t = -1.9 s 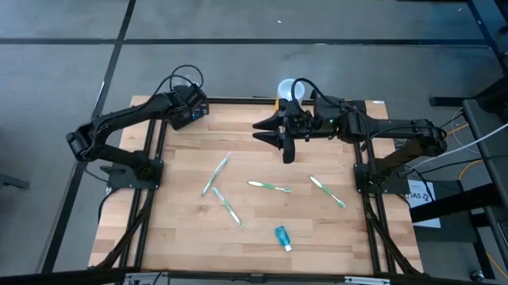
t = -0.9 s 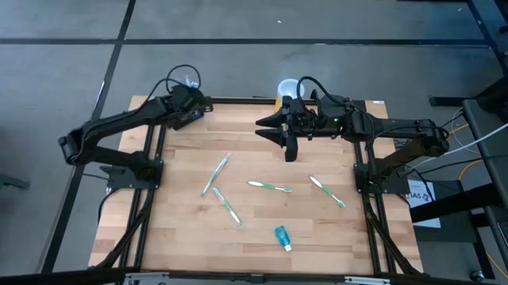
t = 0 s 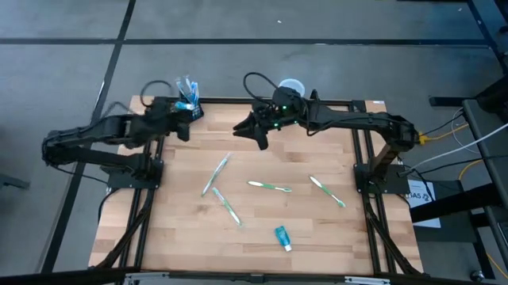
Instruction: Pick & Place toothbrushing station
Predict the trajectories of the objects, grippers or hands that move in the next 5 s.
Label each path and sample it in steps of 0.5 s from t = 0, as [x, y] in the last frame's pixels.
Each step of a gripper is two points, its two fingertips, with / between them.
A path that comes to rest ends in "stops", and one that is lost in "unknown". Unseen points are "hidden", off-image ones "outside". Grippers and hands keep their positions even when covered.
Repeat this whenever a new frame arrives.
robot's left gripper: [181, 113]/[191, 117] [188, 111]/[198, 116] [193, 106]/[199, 109] [188, 105]/[195, 109] [182, 101]/[190, 105] [176, 101]/[183, 104] [175, 100]/[182, 102] [176, 101]/[185, 107] [178, 110]/[188, 117] [176, 108]/[186, 114] [178, 110]/[184, 115]
robot's right gripper: [234, 134]/[234, 129] [253, 115]/[253, 110] [257, 116]/[256, 111] [257, 117]/[256, 112] [256, 121]/[255, 116] [256, 122]/[255, 117] [256, 122]/[255, 117] [256, 126]/[255, 121] stops

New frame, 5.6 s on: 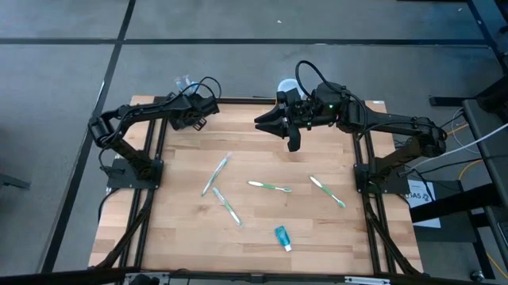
robot's left gripper: [180, 107]/[184, 110] [183, 103]/[190, 109] [185, 99]/[193, 105] [186, 98]/[194, 104] [185, 98]/[193, 103] [186, 102]/[189, 104] [183, 99]/[185, 100] [186, 99]/[194, 104] [184, 104]/[194, 110] [187, 103]/[196, 109] [187, 107]/[192, 110]
robot's right gripper: [255, 127]/[254, 122] [255, 126]/[254, 120] [255, 134]/[254, 128] [255, 136]/[253, 130] [255, 143]/[253, 136] stops

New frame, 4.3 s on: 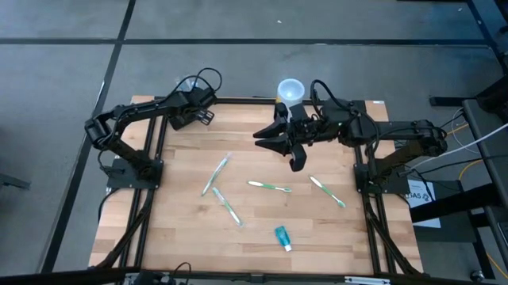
robot's left gripper: [187, 103]/[197, 108] [185, 106]/[192, 110] [190, 108]/[192, 109] [192, 105]/[196, 105] [188, 105]/[194, 100] [169, 95]/[171, 88] [179, 72]/[184, 69] [186, 81]/[189, 87] [187, 103]/[186, 110] [183, 95]/[182, 104] [185, 100]/[184, 109]
robot's right gripper: [255, 143]/[253, 136] [255, 144]/[253, 137] [255, 144]/[253, 138] [258, 143]/[256, 136] [280, 126]/[278, 119] [289, 119]/[288, 112] [288, 119]/[288, 112] [289, 120]/[289, 114] [289, 117]/[290, 112] [289, 128]/[289, 122] [289, 132]/[289, 126]

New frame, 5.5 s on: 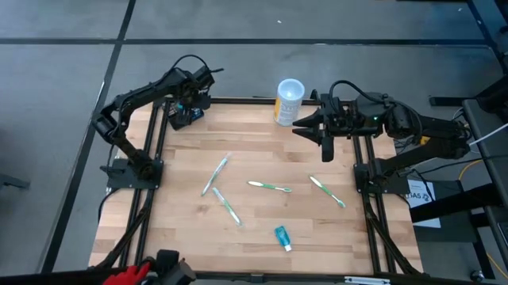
blue toothpaste tube: [183, 106] [183, 106] [183, 105] [183, 105] [182, 106] [186, 101] [189, 96] hidden hidden hidden hidden
robot's left gripper: [191, 103]/[189, 113] [192, 103]/[190, 113] [191, 101]/[189, 110] [192, 103]/[191, 110] [191, 105]/[191, 109] [197, 92]/[198, 96] [186, 74]/[190, 76] [181, 92]/[185, 91] [174, 98]/[178, 96] [172, 101]/[175, 99] [175, 100]/[180, 97]
robot's right gripper: [292, 131]/[293, 125] [295, 130]/[296, 124] [299, 128]/[299, 122] [299, 127]/[300, 121] [299, 128]/[300, 121] [299, 128]/[300, 121] [309, 123]/[309, 117] [314, 120]/[315, 114] stops

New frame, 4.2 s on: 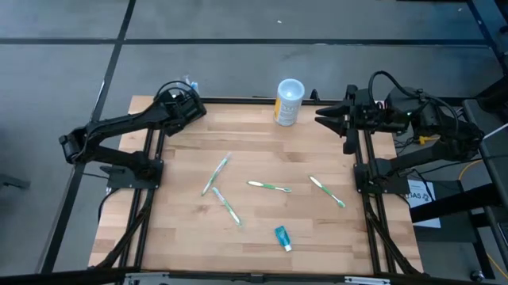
green and white toothbrush: [216, 174] [216, 174] [216, 174] [216, 174] [216, 174] [216, 174] [216, 174] [216, 172] [217, 166] [208, 120] [206, 119]
robot's left gripper: [173, 99]/[176, 97] [172, 101]/[176, 98] [177, 99]/[185, 95] [190, 95]/[198, 96] [223, 151]/[225, 158] [219, 160]/[222, 163] [223, 149]/[230, 156] [223, 155]/[229, 160] [231, 145]/[232, 145] [185, 103]/[186, 103] [187, 105]/[187, 105]
robot's right gripper: [315, 119]/[315, 113] [315, 117]/[316, 111] [315, 115]/[316, 109] [315, 117]/[316, 111] [312, 132]/[312, 125] [305, 130]/[306, 125] stops

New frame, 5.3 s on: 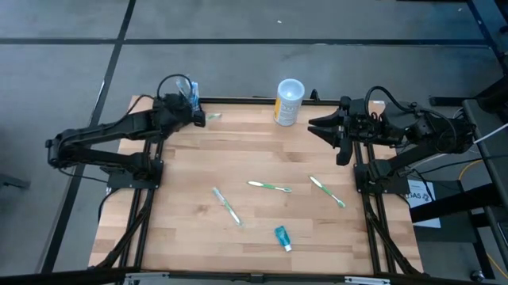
green and white toothbrush: [206, 118] [235, 131] [241, 134] [241, 134] [241, 134] [241, 134] hidden [241, 134] hidden hidden hidden
robot's left gripper: [193, 104]/[193, 104] [215, 111]/[215, 111] [225, 94]/[228, 96] [223, 75]/[231, 81] [239, 113]/[242, 124] [244, 146]/[242, 155] [254, 141]/[251, 150] [255, 139]/[253, 147] [256, 140]/[254, 147] [255, 143]/[255, 143] [262, 112]/[262, 113]

